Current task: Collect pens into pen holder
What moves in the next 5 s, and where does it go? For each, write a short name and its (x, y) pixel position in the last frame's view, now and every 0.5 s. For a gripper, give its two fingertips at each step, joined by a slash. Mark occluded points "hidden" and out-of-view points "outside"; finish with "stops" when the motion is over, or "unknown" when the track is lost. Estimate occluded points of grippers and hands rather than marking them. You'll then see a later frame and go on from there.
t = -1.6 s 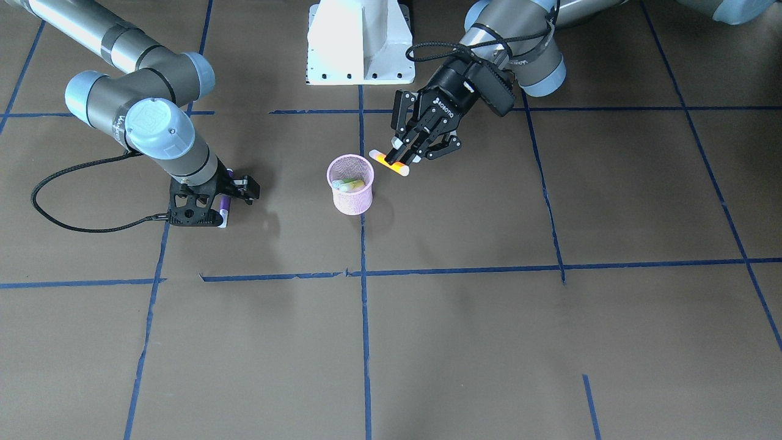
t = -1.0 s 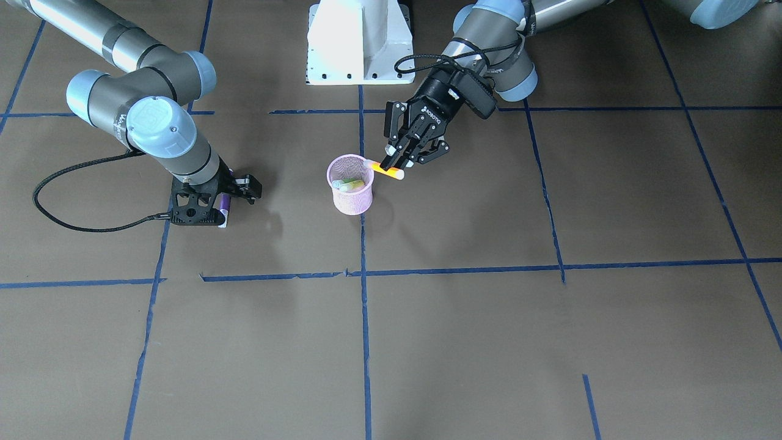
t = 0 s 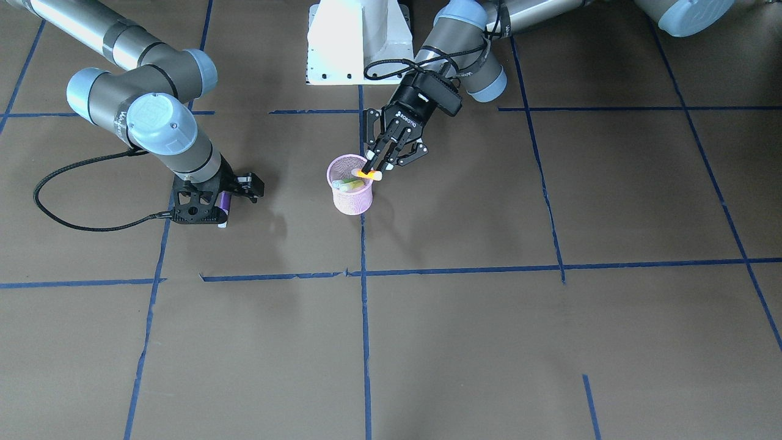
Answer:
orange highlighter pen: (365, 174) (358, 177) (351, 181) stops
robot's left gripper: (371, 181)/(364, 176) (371, 184)/(364, 179) (379, 186)/(354, 169) (388, 184)/(348, 158) (404, 205)/(361, 179) (477, 240)/(431, 223) (585, 249)/(536, 237) (701, 254)/(650, 241) outside/(732, 245) outside/(766, 234) outside
robot's right gripper: (255, 200)/(213, 200) (255, 200)/(213, 200) (256, 200)/(213, 200) (255, 200)/(213, 200) (254, 201)/(212, 200) (253, 201)/(211, 200) (250, 201)/(213, 201) (244, 202)/(219, 202) (236, 203)/(227, 203) (235, 204)/(226, 203) (232, 208)/(224, 208)

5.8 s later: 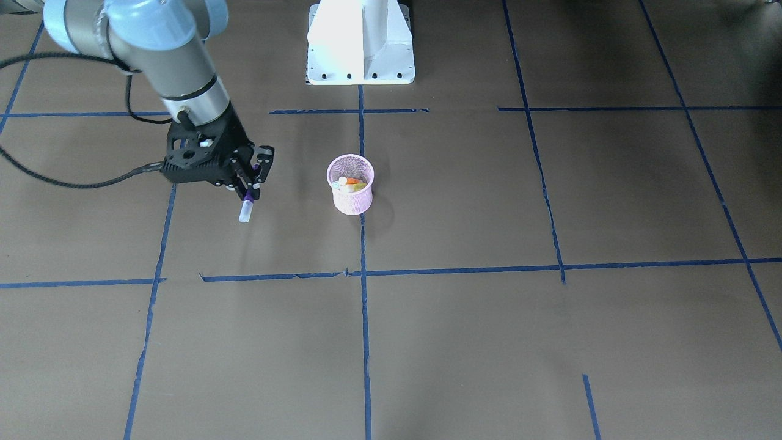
purple highlighter pen: (250, 196) (284, 187) (310, 178) (332, 169) (351, 164) (352, 176) (354, 179) (357, 182) stops
robot's right gripper: (259, 196)/(249, 197) (294, 183)/(284, 184) (321, 181)/(310, 183) (355, 167)/(345, 169) (359, 170)/(349, 172) (360, 179)/(350, 181) (370, 174)/(348, 179) (374, 150)/(324, 162) (305, 150)/(251, 157) (173, 172)/(115, 178) (23, 185)/outside

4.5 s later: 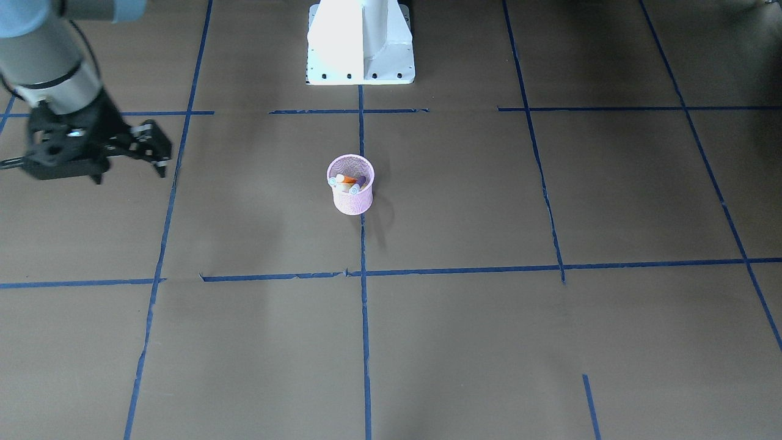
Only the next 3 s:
robot's right gripper: (164, 173)/(105, 180) (15, 186)/outside outside outside outside stops

